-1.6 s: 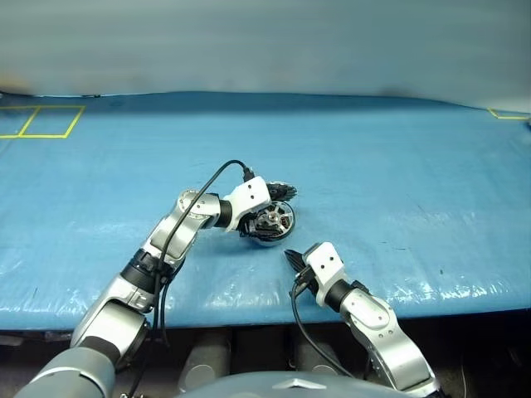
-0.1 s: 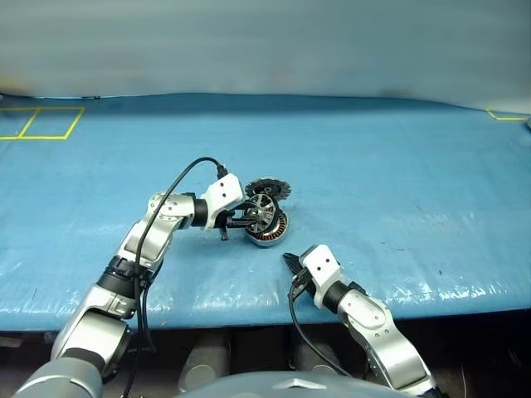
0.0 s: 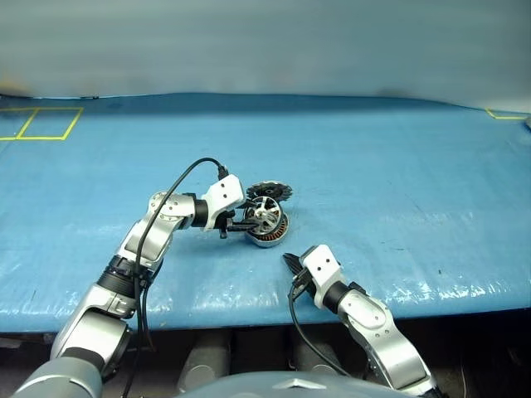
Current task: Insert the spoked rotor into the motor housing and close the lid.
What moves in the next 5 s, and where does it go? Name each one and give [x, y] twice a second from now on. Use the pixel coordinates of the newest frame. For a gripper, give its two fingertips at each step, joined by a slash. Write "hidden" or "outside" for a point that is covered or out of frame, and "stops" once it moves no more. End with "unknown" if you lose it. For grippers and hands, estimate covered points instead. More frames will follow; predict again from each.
spoked rotor: [263, 216] [265, 219] [267, 222] [264, 224] [263, 226] [264, 229] [264, 228] [265, 228] hidden hidden hidden
round silver motor lid: [269, 192] [271, 192] [273, 192] [270, 194] [270, 196] [270, 198] [269, 199] [267, 211] [265, 227] stops
left gripper: [256, 205]/[260, 225] [247, 213]/[255, 233] [237, 222]/[250, 241] [236, 223]/[252, 241] [236, 221]/[252, 238] [234, 217]/[251, 235] [230, 220]/[246, 238] [229, 229]/[245, 245] [223, 226]/[240, 242] stops
right gripper: [282, 255]/[285, 253] [279, 235]/[281, 233] [275, 215]/[278, 212] [267, 211]/[269, 208] [263, 210]/[266, 208] [283, 200]/[286, 198] [292, 172]/[295, 170] [263, 193]/[265, 190] [258, 220]/[260, 217] [255, 227]/[266, 216] [252, 230]/[273, 206]

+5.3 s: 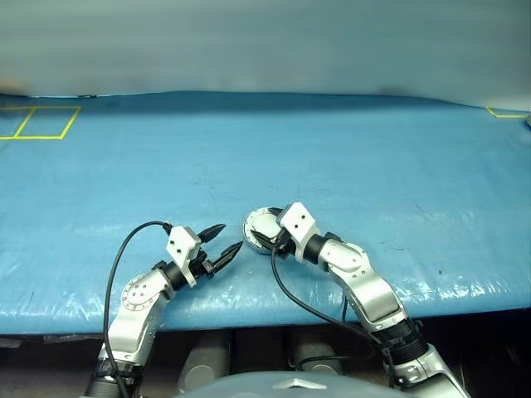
left gripper: [226, 224]/[243, 241] [227, 226]/[244, 242] [230, 223]/[246, 240] [228, 224]/[245, 240] [230, 223]/[247, 240] [231, 224]/[247, 241] [231, 225]/[247, 242] [231, 218]/[247, 235] [246, 212]/[262, 232] [252, 221]/[254, 223] [247, 223]/[249, 225]

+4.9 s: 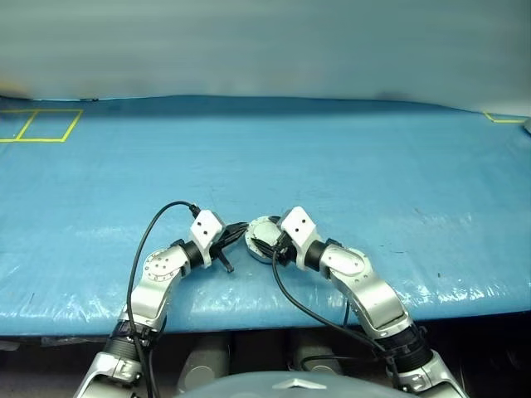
round silver motor housing: [267, 240] [268, 241] [269, 241] [270, 242] [272, 244] [272, 244] [272, 243] [267, 243] [265, 240] [261, 235] [254, 232]
round silver motor lid: [267, 237] [268, 238] [269, 238] [271, 239] [272, 240] [272, 240] [272, 240] [267, 241] [265, 237] [261, 234] [254, 229]
left gripper: [247, 222]/[249, 225] [247, 226]/[249, 228] [256, 231]/[258, 234] [256, 232]/[257, 234] [256, 233]/[257, 235] [254, 234]/[256, 237] [253, 234]/[255, 237] [248, 235]/[250, 237] [246, 233]/[247, 235] [242, 232]/[244, 235] [229, 211]/[231, 213]
right gripper: [251, 238]/[268, 217] [251, 240]/[269, 219] [251, 240]/[269, 219] [249, 243]/[271, 219] [259, 238]/[282, 220] [285, 220]/[307, 218] [279, 236]/[295, 238] [275, 244]/[281, 248] [274, 237]/[280, 242] [272, 230]/[277, 235] [267, 226]/[272, 233]

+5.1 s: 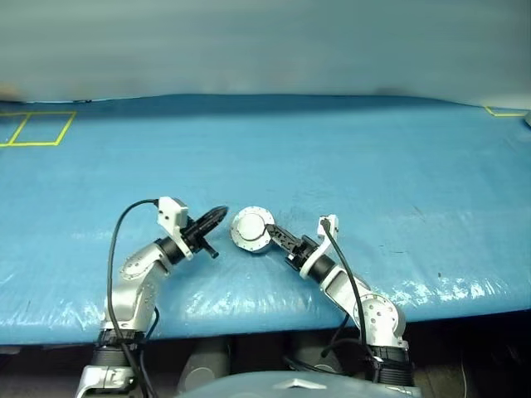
round silver motor housing: [253, 231] [253, 221] [231, 198] [225, 202] [224, 206] [222, 207] [231, 210] [193, 191] [185, 195] [182, 197] [180, 197]
round silver motor lid: [253, 228] [253, 217] [231, 196] [225, 201] [224, 205] [222, 206] [231, 210] [193, 189] [185, 192] [182, 193] [180, 193]
left gripper: [227, 206]/[228, 209] [214, 217]/[215, 220] [209, 218]/[211, 221] [224, 196]/[224, 205] [231, 192]/[229, 204] [228, 192]/[227, 203] [237, 196]/[235, 207] [197, 176]/[198, 188] [190, 178]/[187, 192] [186, 182]/[190, 195] [178, 194]/[202, 198]
right gripper: [265, 225]/[270, 232] [268, 212]/[271, 222] [250, 190]/[254, 201] [243, 194]/[248, 204] [242, 197]/[247, 207] [240, 195]/[245, 205] [239, 187]/[247, 191] [245, 192]/[252, 200] [250, 206]/[275, 206] [256, 211]/[285, 207] [277, 207]/[310, 201]

